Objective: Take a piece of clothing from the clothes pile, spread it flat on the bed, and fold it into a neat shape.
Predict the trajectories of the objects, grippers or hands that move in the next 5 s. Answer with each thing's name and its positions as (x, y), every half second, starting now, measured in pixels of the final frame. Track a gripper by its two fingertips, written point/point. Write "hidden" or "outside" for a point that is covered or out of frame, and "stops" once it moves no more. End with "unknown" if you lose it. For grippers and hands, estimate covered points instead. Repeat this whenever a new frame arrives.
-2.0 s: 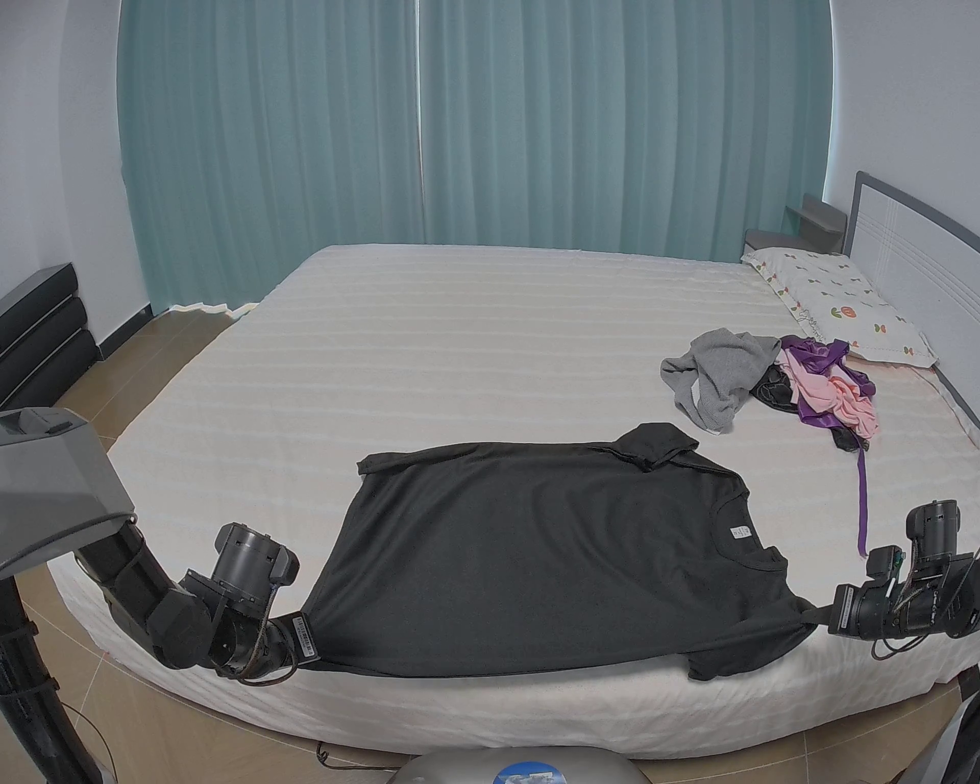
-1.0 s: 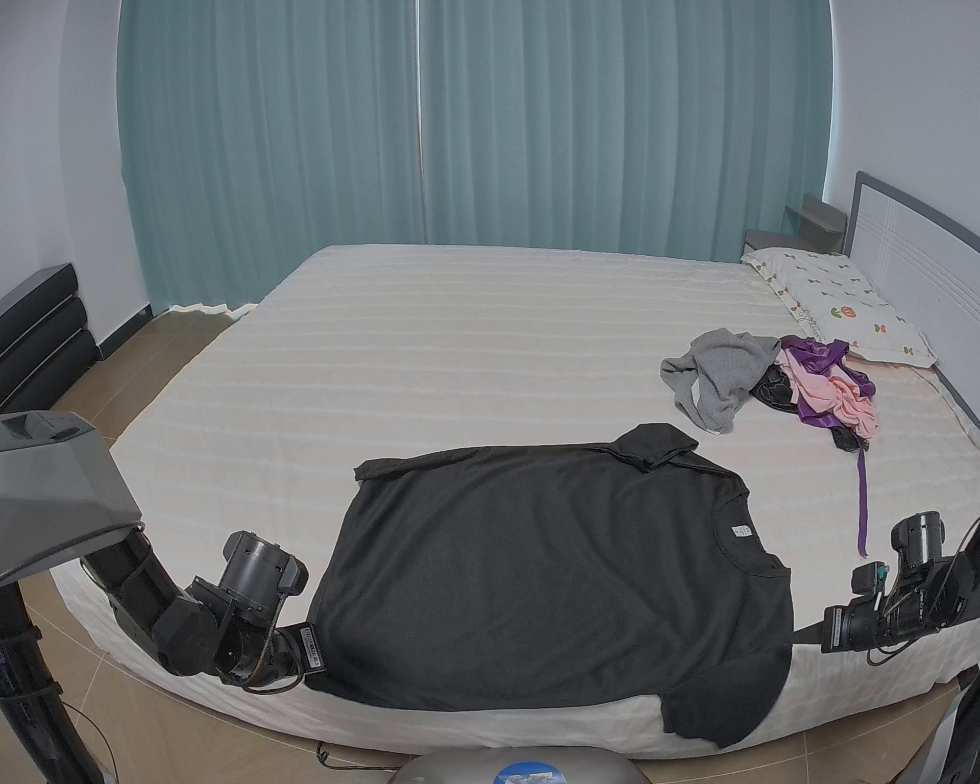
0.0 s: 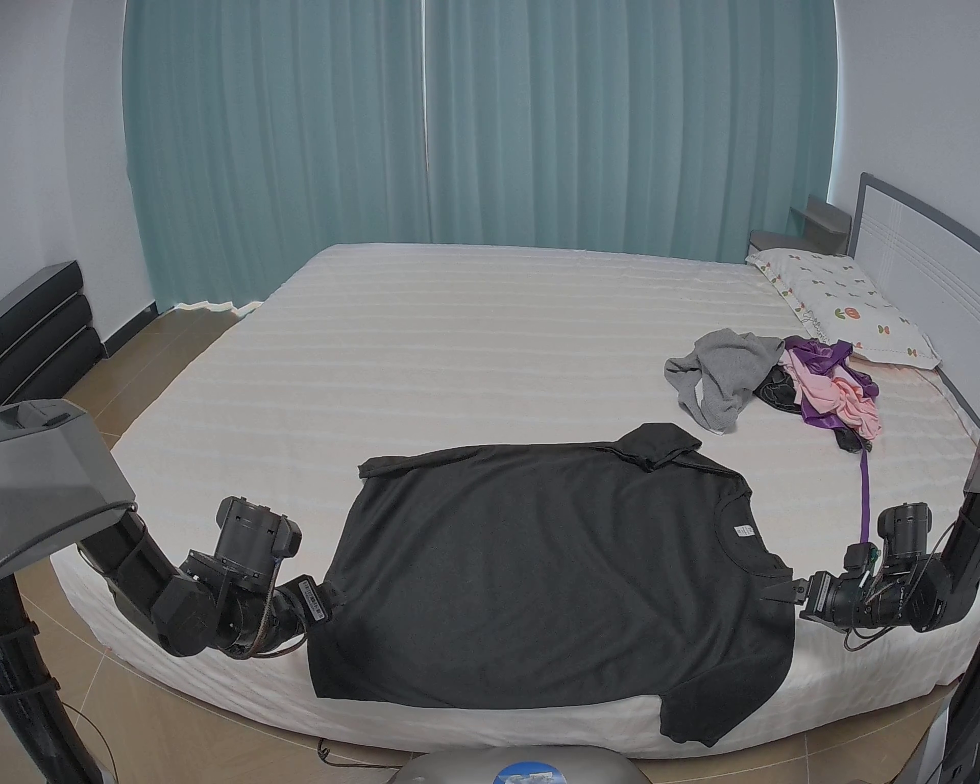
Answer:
black T-shirt: (565, 579) (586, 580) (590, 608) (590, 608) (590, 608) (589, 606) (587, 604) stops
robot's left gripper: (274, 630)/(339, 601) (278, 623)/(343, 591) (284, 620)/(348, 587) (323, 540)/(381, 499) (366, 502)/(415, 463) (380, 494)/(399, 478) (373, 447)/(376, 445) (364, 434)/(367, 432) (357, 439)/(360, 437) stops
robot's right gripper: (763, 596)/(801, 615) (763, 594)/(800, 613) (762, 595)/(800, 614) (763, 588)/(800, 608) (762, 583)/(799, 604) (762, 583)/(799, 604) (753, 507)/(793, 531) (719, 456)/(759, 484) (673, 464)/(710, 499) (706, 422)/(737, 459) (726, 415)/(755, 453)

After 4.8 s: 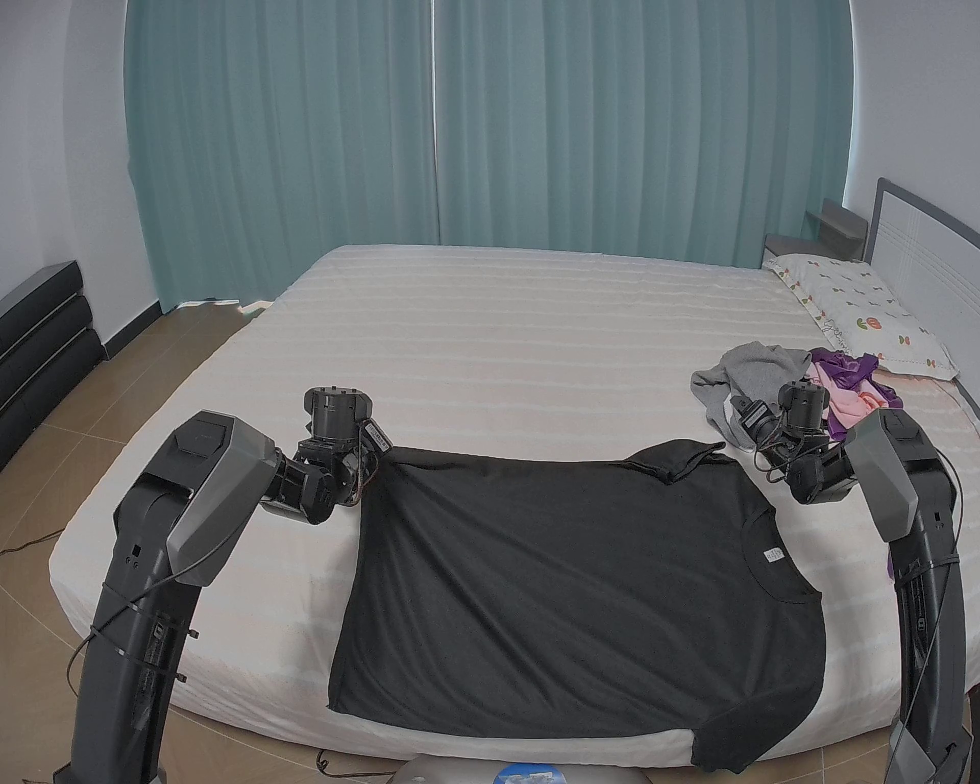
robot's left gripper: (359, 446)/(362, 443) (360, 447)/(363, 445) (361, 450)/(364, 448) (361, 452)/(364, 449) (359, 450)/(362, 448) (358, 449)/(361, 447) (359, 450)/(362, 448) (356, 433)/(359, 431) (358, 428)/(361, 426) (350, 453)/(377, 432) (318, 474)/(366, 438)
robot's right gripper: (733, 404)/(762, 442) (681, 431)/(715, 469) (658, 443)/(695, 480) (652, 410)/(685, 448) (690, 381)/(721, 419) (718, 424)/(754, 451) (716, 454)/(725, 459) (736, 436)/(738, 437) (741, 415)/(743, 417) (715, 418)/(751, 443) (747, 429)/(783, 461)

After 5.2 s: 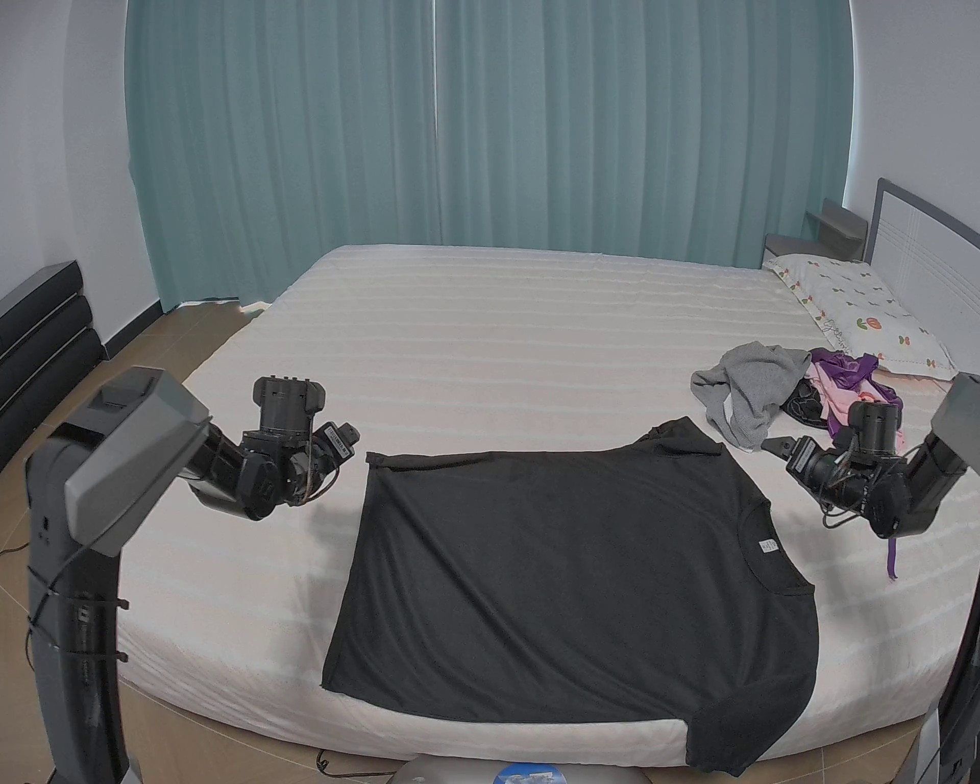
black T-shirt: (580, 585) (580, 585) (580, 573) (580, 560) (580, 554) (572, 546) (564, 538) (559, 533) stops
robot's left gripper: (305, 476)/(355, 438) (303, 559)/(357, 510) (323, 615)/(374, 568) (323, 636)/(372, 588) (331, 637)/(380, 589) (334, 640)/(384, 591) (325, 636)/(376, 589) (309, 631)/(357, 584) (310, 621)/(342, 589) (305, 625)/(308, 623) (302, 634)/(305, 632)
robot's right gripper: (765, 447)/(801, 483) (793, 519)/(824, 558) (794, 554)/(822, 589) (788, 571)/(816, 607) (786, 575)/(814, 611) (782, 580)/(811, 615) (776, 588)/(806, 622) (775, 590)/(805, 624) (776, 583)/(805, 616) (774, 591)/(803, 623) (771, 592)/(801, 623)

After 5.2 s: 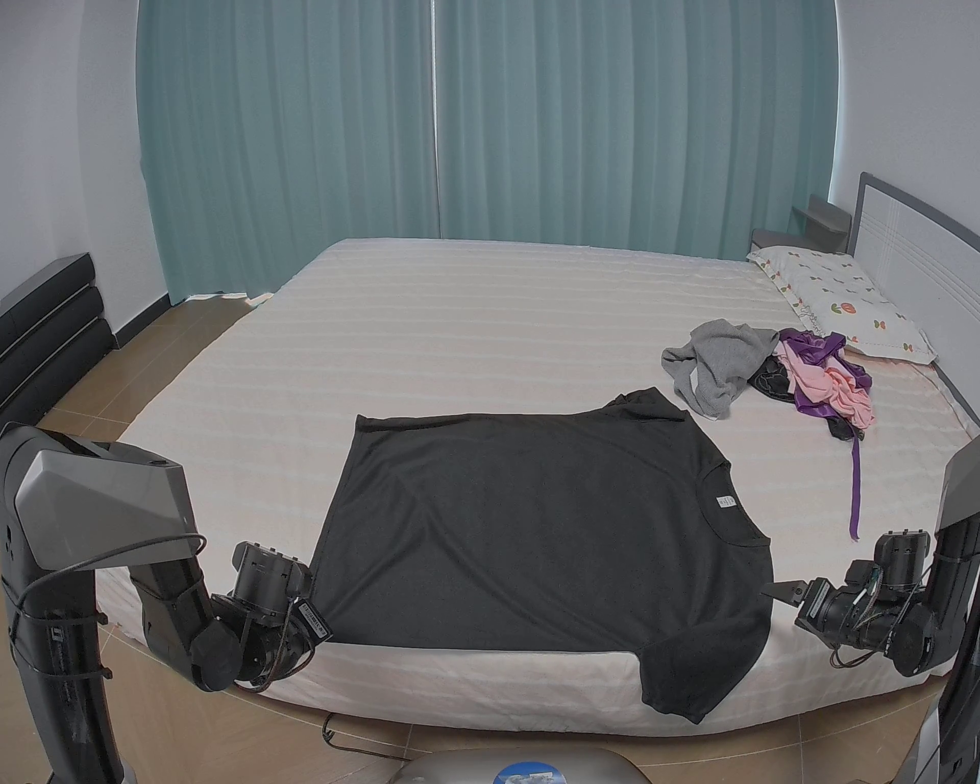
robot's left gripper: (302, 635)/(305, 633) (303, 637)/(306, 635) (303, 639)/(306, 637) (303, 638)/(306, 636) (308, 641)/(313, 637) (289, 650)/(340, 611) (284, 636)/(334, 609) (290, 632)/(342, 616) (300, 624)/(354, 615) (318, 631)/(322, 630) (308, 629)/(312, 628)
robot's right gripper: (764, 591)/(797, 621) (741, 576)/(778, 604) (771, 593)/(773, 595) (786, 594)/(788, 595) (780, 601)/(784, 604) (760, 592)/(798, 617) stops

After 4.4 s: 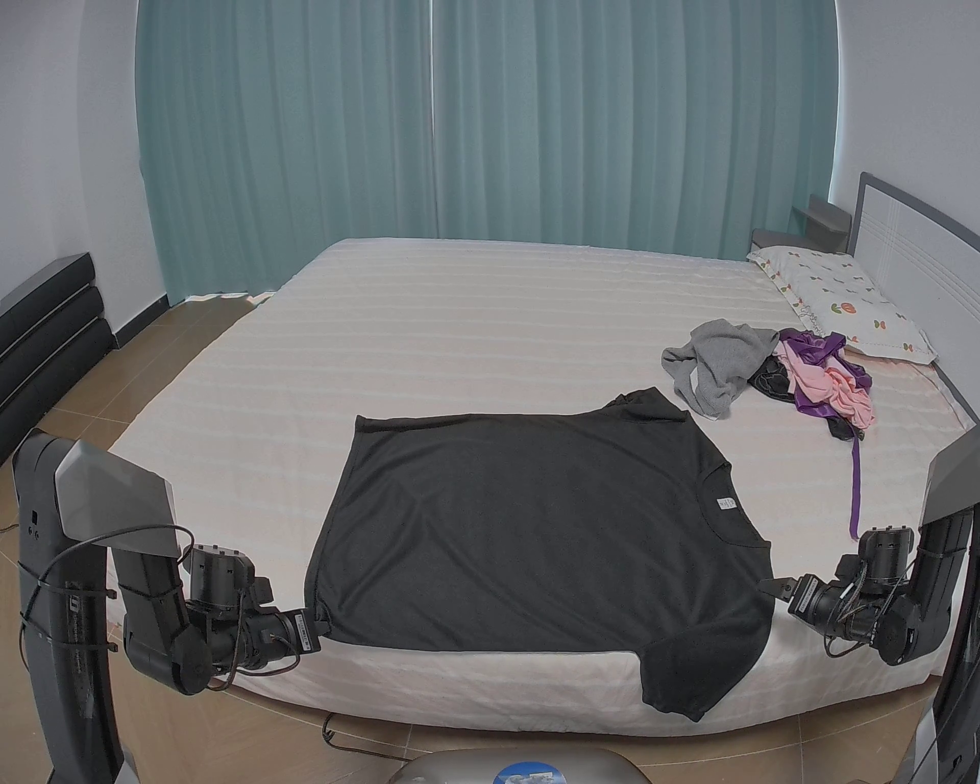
robot's left gripper: (321, 627)/(326, 627) (309, 629)/(313, 628) (309, 628)/(312, 627) (307, 631)/(311, 630) (307, 632)/(310, 631) (307, 633)/(311, 632) (307, 633)/(311, 633) (307, 635)/(311, 634) (307, 634)/(310, 633) (302, 631)/(306, 630) (295, 638)/(299, 637)
robot's right gripper: (762, 586)/(799, 612) (760, 586)/(797, 612) (748, 579)/(784, 604) (768, 583)/(770, 584) (777, 553)/(779, 555) (764, 530)/(777, 542) (745, 556)/(784, 582) (716, 602)/(758, 620) (735, 616)/(738, 617) (761, 628)/(763, 629) (772, 643)/(775, 644)

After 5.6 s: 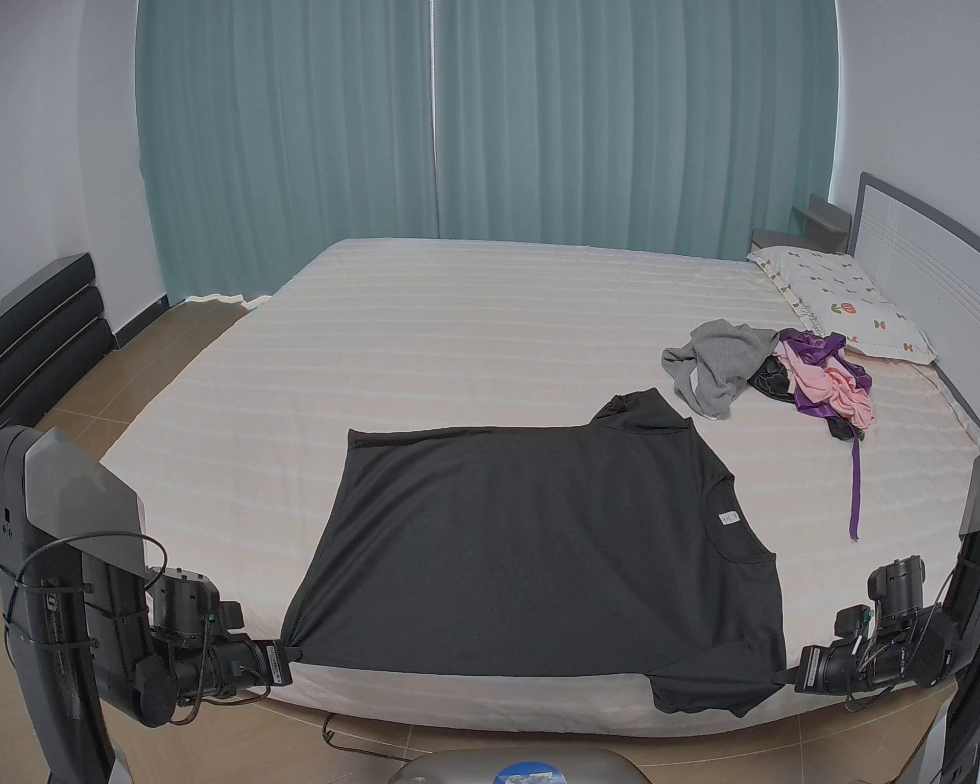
black T-shirt: (548, 553) (547, 562) (548, 567) (547, 575) (547, 563) (548, 548) (548, 541) stops
robot's left gripper: (291, 652)/(295, 652) (287, 667)/(291, 668) (286, 672)/(291, 673) (282, 691)/(286, 692) (276, 659)/(280, 660) (286, 591)/(291, 590) (283, 565)/(287, 564) (289, 578)/(293, 576) (295, 560)/(299, 559) (312, 548)/(316, 546) (319, 548)/(338, 538)
robot's right gripper: (777, 679)/(779, 679) (779, 690)/(782, 691) (782, 696)/(785, 696) (784, 707)/(786, 707) (786, 654)/(789, 654) (784, 590)/(787, 590) (784, 568)/(786, 568) (788, 570)/(791, 571) (781, 552)/(783, 552) (763, 538)/(766, 539) (744, 540)/(747, 540)

